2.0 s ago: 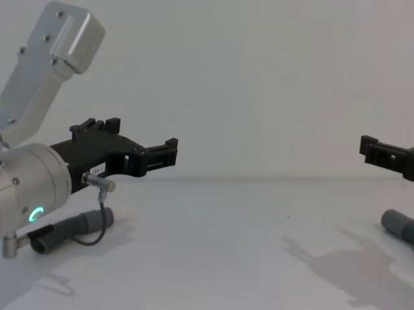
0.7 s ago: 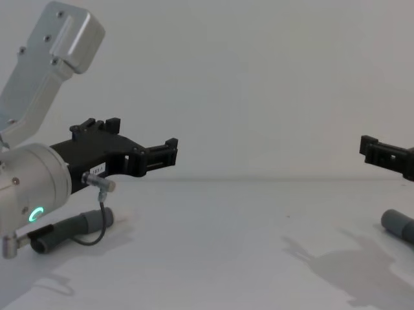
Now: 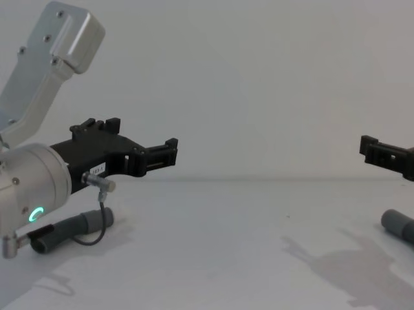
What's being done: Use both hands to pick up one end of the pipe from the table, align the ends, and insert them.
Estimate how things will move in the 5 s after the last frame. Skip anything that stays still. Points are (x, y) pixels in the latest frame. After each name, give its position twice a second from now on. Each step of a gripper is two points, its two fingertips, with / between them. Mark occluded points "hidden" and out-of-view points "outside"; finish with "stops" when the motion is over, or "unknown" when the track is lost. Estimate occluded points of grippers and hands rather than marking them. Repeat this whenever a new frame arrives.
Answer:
robot's left gripper: (120, 123)/(174, 145) (120, 123)/(174, 145) (120, 123)/(174, 145) (120, 123)/(174, 145) (119, 127)/(173, 148) (102, 139)/(153, 164) (79, 147)/(128, 171) (64, 162)/(111, 183) (61, 175)/(106, 196) (61, 191)/(105, 209) (67, 197)/(108, 216)

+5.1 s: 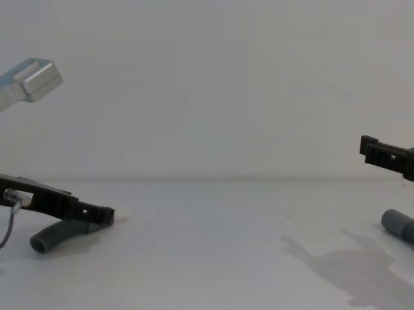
robot's left gripper: (70, 198)/(110, 216) (79, 201)/(117, 221) (79, 203)/(116, 224) (82, 205)/(118, 224) (84, 207)/(119, 228) (84, 210)/(120, 231) (84, 213)/(120, 232) (91, 217)/(114, 229) (95, 219)/(107, 226) stops
robot's right gripper: (364, 142)/outside (364, 141)/outside (364, 142)/outside (364, 141)/outside (364, 141)/outside (364, 141)/outside (364, 142)/outside (364, 141)/outside (364, 142)/outside (364, 142)/outside (373, 147)/outside

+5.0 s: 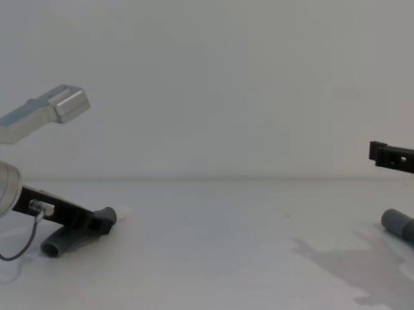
robot's right gripper: (373, 147)/outside (386, 168)/outside (396, 190)/outside (406, 207)/outside (406, 215)/outside (403, 215)/outside (401, 226)/outside (397, 232)/outside (396, 238)/outside (396, 241)/outside (400, 240)/outside

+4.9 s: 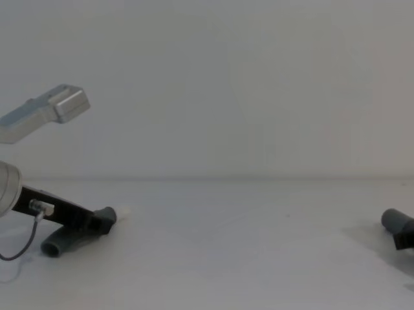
gray hose with white connector: (83, 229) (83, 229) (83, 229) (83, 229) (84, 228) (84, 227) (88, 212) (95, 189) (107, 175) (122, 173) (136, 176)
gray hose with socket cuff: (408, 231) (408, 231) (406, 233) (406, 233) (406, 233) (406, 233) (401, 214) (393, 183) (376, 162) (363, 163) (356, 173)
robot's left gripper: (95, 219)/(108, 226) (95, 219)/(108, 226) (95, 219)/(108, 226) (95, 219)/(108, 226) (95, 219)/(108, 226) (95, 219)/(108, 226) (100, 204)/(112, 211) (110, 179)/(121, 187) (125, 164)/(134, 174) (146, 163)/(151, 174) (159, 167)/(162, 179)
robot's right gripper: (399, 241)/outside (410, 239)/outside outside outside outside outside outside (400, 184)/(409, 182) (381, 161)/(389, 158) (365, 163)/(370, 158) (357, 178)/(360, 171)

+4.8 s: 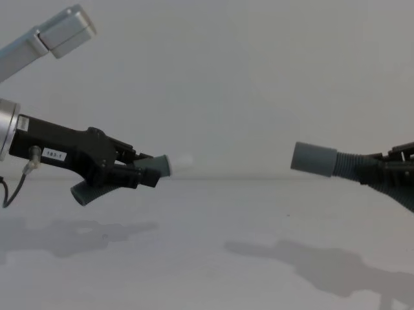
gray hose with white connector: (131, 174) (144, 178) (158, 182) (174, 180) (186, 174) (189, 174) (193, 174) (196, 175) (197, 176) (199, 176) (201, 177)
gray hose with socket cuff: (357, 170) (354, 176) (352, 181) (349, 181) (349, 185) (351, 186) (353, 187) (351, 184) (348, 185) (346, 185) (344, 182)
robot's left gripper: (154, 165)/(158, 177) (165, 170)/(167, 183) (184, 174)/(185, 188) (201, 172)/(201, 186) (213, 167)/(213, 181) (217, 165)/(216, 179) (220, 167)/(220, 181) (223, 168)/(222, 182) (224, 169)/(223, 183) (225, 169)/(225, 183) (228, 170)/(228, 184)
robot's right gripper: (360, 171)/(363, 165) (358, 186)/(359, 178) (354, 183)/(355, 174) (350, 183)/(352, 174) (349, 186)/(351, 177) (353, 189)/(355, 180) (353, 188)/(355, 180) (351, 185)/(353, 177) (348, 185)/(350, 177) (345, 186)/(347, 178) (343, 181)/(345, 173)

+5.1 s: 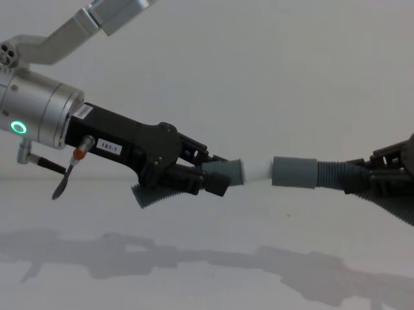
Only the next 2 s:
gray hose with socket cuff: (344, 181) (341, 178) (337, 176) (335, 175) (334, 174)
robot's right gripper: (342, 180)/(345, 172) (337, 176)/(339, 168) (331, 172)/(333, 164) (328, 171)/(330, 164) (328, 172)/(329, 164)

